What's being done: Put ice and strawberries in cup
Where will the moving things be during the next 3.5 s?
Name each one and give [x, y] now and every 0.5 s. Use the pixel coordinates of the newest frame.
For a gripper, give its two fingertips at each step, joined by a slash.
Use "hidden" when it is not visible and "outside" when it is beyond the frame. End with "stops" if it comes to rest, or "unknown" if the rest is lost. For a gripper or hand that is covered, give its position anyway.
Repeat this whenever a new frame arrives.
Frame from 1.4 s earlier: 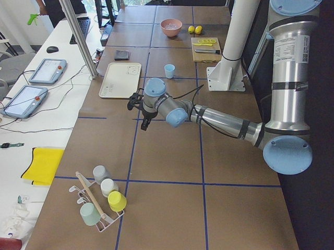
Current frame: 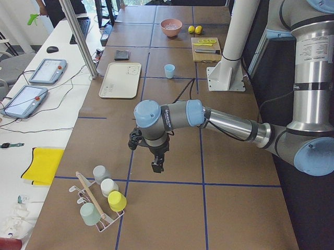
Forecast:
robot gripper: [156, 172]/[161, 171] [154, 181]/[159, 181] [152, 191]/[157, 191] [154, 193]/[158, 192] [156, 192]/[160, 192] [157, 192]/[162, 192] [157, 191]/[162, 191] [156, 189]/[160, 189]

